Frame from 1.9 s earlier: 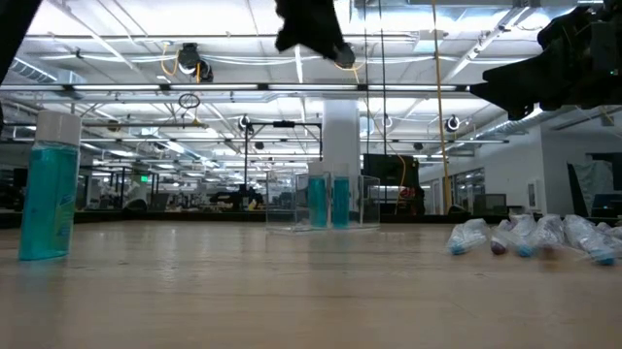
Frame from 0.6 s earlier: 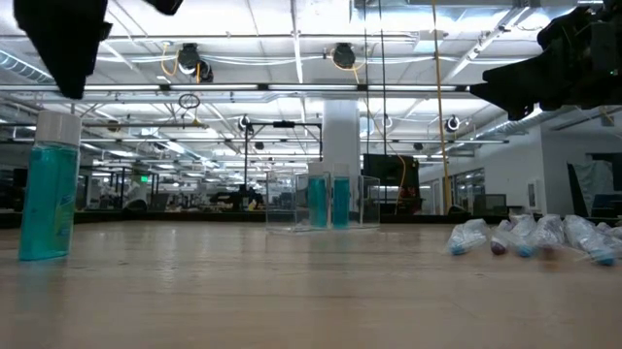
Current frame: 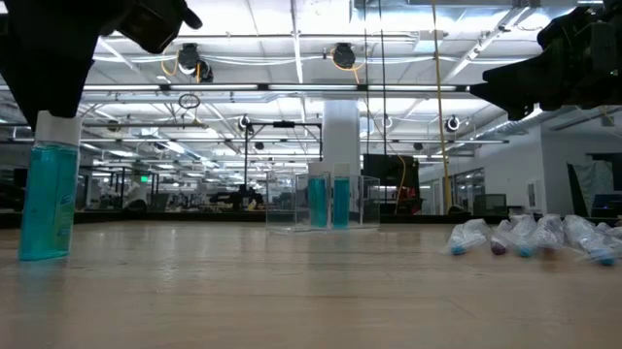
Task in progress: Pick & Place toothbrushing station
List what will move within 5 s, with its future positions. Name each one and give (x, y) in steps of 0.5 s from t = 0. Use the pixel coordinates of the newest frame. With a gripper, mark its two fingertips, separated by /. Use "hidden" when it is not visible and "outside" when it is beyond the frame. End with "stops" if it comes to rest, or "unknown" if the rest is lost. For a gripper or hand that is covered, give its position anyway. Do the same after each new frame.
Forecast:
blue mouthwash bottle with white cap: (51, 186) (51, 186) (51, 186) (51, 186) (51, 186) (51, 186) (51, 186) (54, 187) (62, 187) (76, 187) (121, 176)
robot's left gripper: (49, 139)/(67, 118) (65, 151)/(72, 134) (57, 150)/(52, 132) (70, 149)/(44, 132) (75, 149)/(39, 134) (83, 149)/(44, 136) (82, 148)/(46, 136) (74, 145)/(57, 139) (75, 145)/(60, 139) (90, 147)/(79, 142) (125, 152)/(118, 147)

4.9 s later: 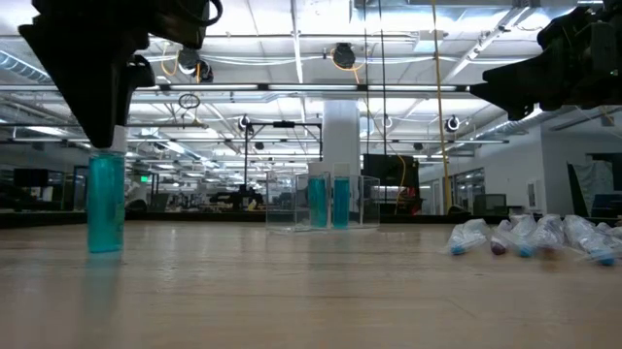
blue mouthwash bottle with white cap: (106, 189) (182, 123) (263, 61) (336, 46) (337, 73) (326, 84) (319, 92) (322, 124) (327, 131) stops
robot's left gripper: (118, 151)/(110, 147) (181, 105)/(176, 95) (264, 30)/(264, 18) (330, 16)/(332, 12) (333, 56)/(336, 56) (326, 57)/(330, 56) (313, 83)/(318, 81) (317, 105)/(322, 103) (327, 112)/(331, 110) (327, 116)/(331, 114) (323, 102)/(328, 100)

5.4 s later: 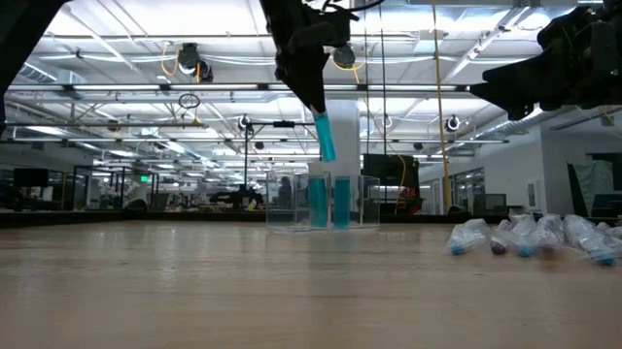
blue mouthwash bottle with white cap: (323, 132) (324, 142) (326, 147) (327, 160) (329, 174) (335, 191) (339, 195) stops
robot's left gripper: (322, 112)/(326, 110) (323, 122)/(328, 120) (326, 130)/(330, 127) (328, 139)/(332, 137) (334, 155)/(338, 154) (334, 174)/(338, 172) (334, 176)/(338, 175) (333, 177)/(337, 175) (332, 177)/(336, 175) (330, 177)/(333, 176) (326, 180)/(333, 177)

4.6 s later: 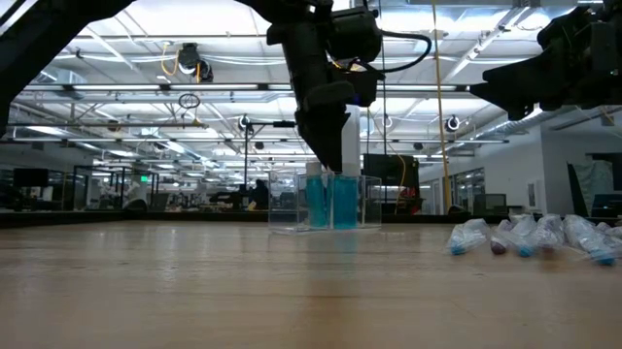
robot's left gripper: (330, 178)/(333, 176) (324, 180)/(334, 177) (324, 157)/(335, 150) (311, 66)/(321, 46) outside outside (214, 26)/outside (185, 87)/(187, 66) (176, 86)/(168, 64) (172, 111)/(165, 90) (172, 111)/(165, 90)
robot's right gripper: (482, 90)/(472, 103) (482, 90)/(472, 103) (482, 90)/(472, 103) (482, 90)/(472, 103) (482, 90)/(472, 103) (482, 90)/(472, 103) (482, 90)/(472, 103) (482, 90)/(472, 103) (482, 90)/(472, 103) (482, 90)/(472, 103) (481, 67)/(471, 84)

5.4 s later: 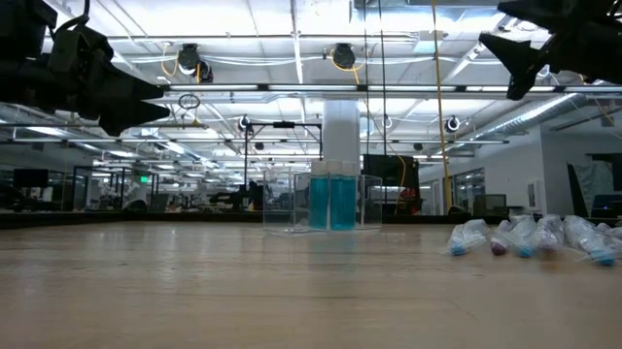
plastic-wrapped toothbrush: (614, 238) (614, 238) (614, 238) (614, 238) (614, 238) (615, 239) (615, 239) (616, 238) (589, 202) (554, 158) (409, 111)
robot's right gripper: (486, 25)/(474, 52) (477, 7)/(465, 38) (530, 81)/(547, 103) outside outside outside outside outside (603, 186)/(609, 188) (487, 113)/(490, 117) (400, 52)/(401, 56)

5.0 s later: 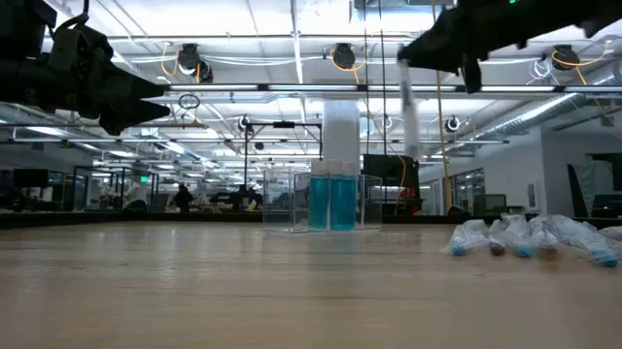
plastic-wrapped toothbrush: (409, 111) (361, 115) (360, 142) (360, 162) (360, 174) (358, 178) stops
robot's right gripper: (400, 52)/(401, 56) (371, 69)/(373, 72) (366, 101)/(368, 104) (362, 118)/(364, 120) (360, 133)/(362, 135) (358, 131)/(364, 137) (350, 96)/(357, 111) (380, 79)/(384, 100) (492, 134)/(508, 148) (573, 159)/(602, 162) (581, 196)/(614, 202)

